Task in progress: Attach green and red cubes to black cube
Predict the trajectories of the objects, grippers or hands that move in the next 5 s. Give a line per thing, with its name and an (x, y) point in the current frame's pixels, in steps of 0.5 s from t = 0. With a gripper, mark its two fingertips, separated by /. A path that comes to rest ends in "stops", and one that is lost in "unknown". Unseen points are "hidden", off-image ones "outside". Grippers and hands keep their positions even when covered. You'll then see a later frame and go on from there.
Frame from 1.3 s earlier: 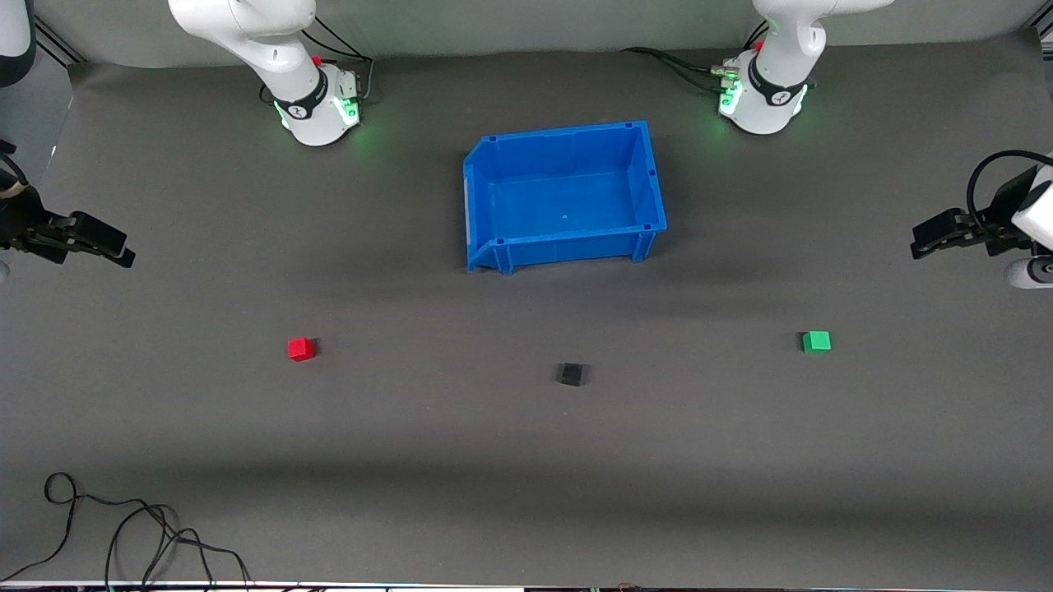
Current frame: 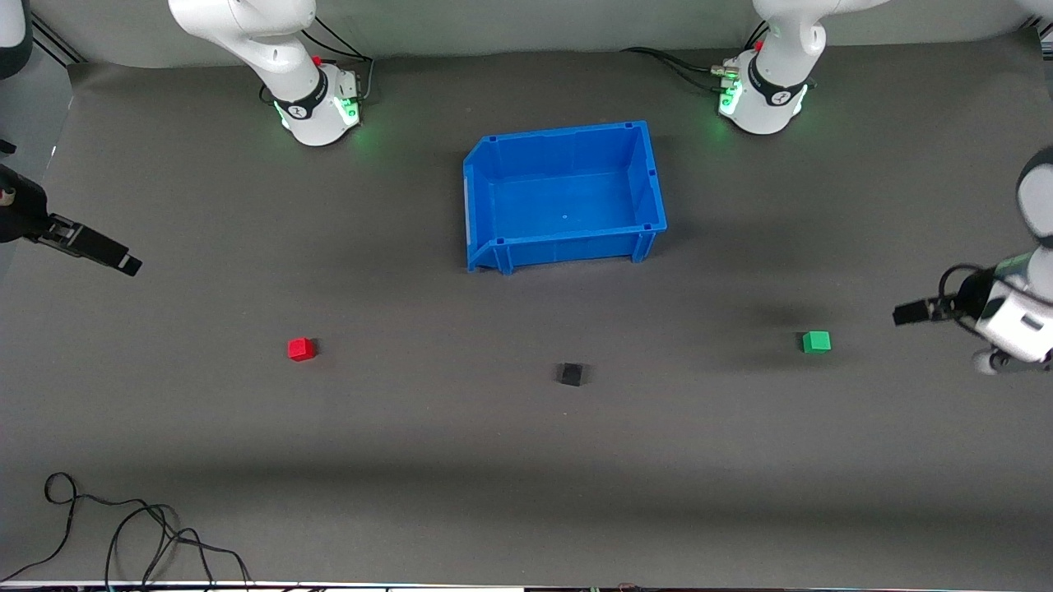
red cube: (301, 349) (301, 349) (301, 349) (301, 349) (301, 349) (300, 347) (300, 346) (344, 352) (414, 359) (507, 363) (529, 362)
green cube: (816, 342) (816, 342) (816, 342) (816, 342) (816, 342) (815, 347) (813, 353) (767, 368) (698, 382) (615, 375) (592, 382)
robot's left gripper: (899, 318)/(955, 310) (839, 350)/(886, 344) (800, 340)/(837, 341) (797, 340)/(831, 344) (804, 346)/(832, 349) (805, 349)/(826, 352) (812, 361)/(829, 360) (764, 387)/(778, 376) (705, 397)/(709, 380) (620, 386)/(621, 368) (595, 395)/(597, 378)
robot's right gripper: (84, 252)/(136, 269) (146, 238)/(157, 288) (201, 281)/(203, 334) (262, 307)/(264, 351) (290, 321)/(293, 361) (299, 331)/(302, 357) (301, 337)/(302, 353) (325, 346)/(326, 364) (413, 353)/(412, 372) (508, 357)/(505, 376) (532, 358)/(527, 376)

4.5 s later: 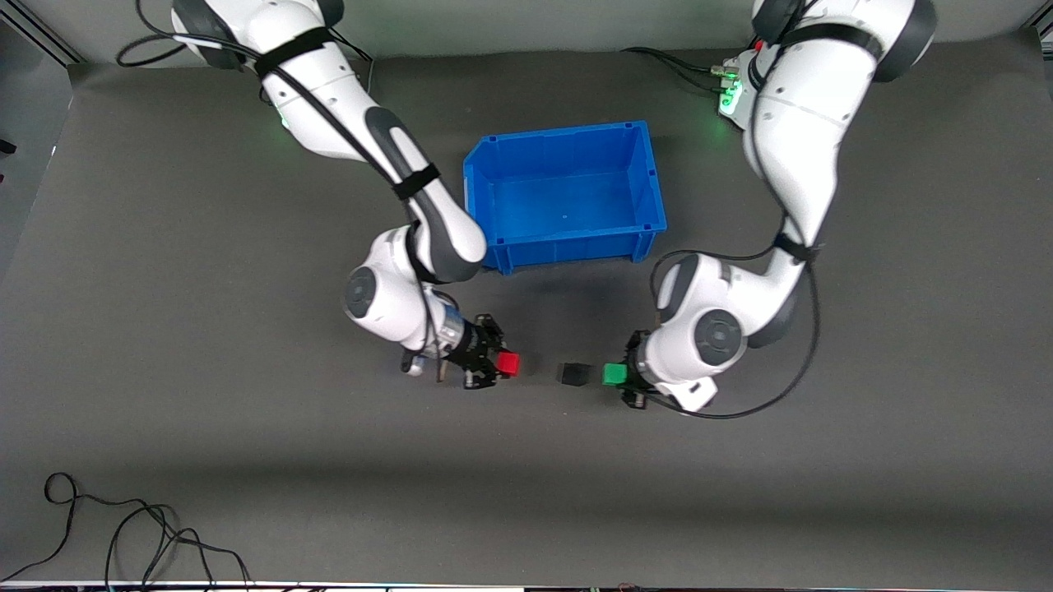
red cube: (508, 363) (529, 362) (545, 366) stops
green cube: (614, 375) (591, 382) stops
robot's left gripper: (619, 386)/(620, 369) (595, 395)/(597, 378) (591, 392)/(593, 375) (589, 389)/(592, 372) (589, 394)/(594, 371) (630, 416)/(642, 372) (744, 402)/(777, 364) (851, 353)/(904, 337) (913, 315)/(980, 316) (901, 298)/(969, 301) (888, 296)/(954, 299)
robot's right gripper: (509, 357)/(506, 376) (532, 358)/(527, 376) (547, 359)/(542, 376) (545, 366)/(541, 383) (546, 361)/(540, 391) (533, 358)/(531, 401) (426, 331)/(442, 379) (268, 299)/(305, 338) (139, 272)/(192, 289) (70, 273)/(130, 274) (73, 273)/(135, 271)

